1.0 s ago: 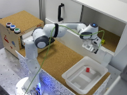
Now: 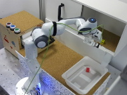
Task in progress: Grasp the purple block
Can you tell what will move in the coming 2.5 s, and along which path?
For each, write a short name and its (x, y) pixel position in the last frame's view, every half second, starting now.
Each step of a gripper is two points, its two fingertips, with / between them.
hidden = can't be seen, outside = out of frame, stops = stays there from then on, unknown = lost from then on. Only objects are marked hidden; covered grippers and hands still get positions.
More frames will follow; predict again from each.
gripper: (96, 42)/(89, 39) (97, 39)/(89, 36) (98, 39)/(91, 37) (100, 39)/(93, 37) (101, 39)/(94, 37) (101, 38)/(95, 36)

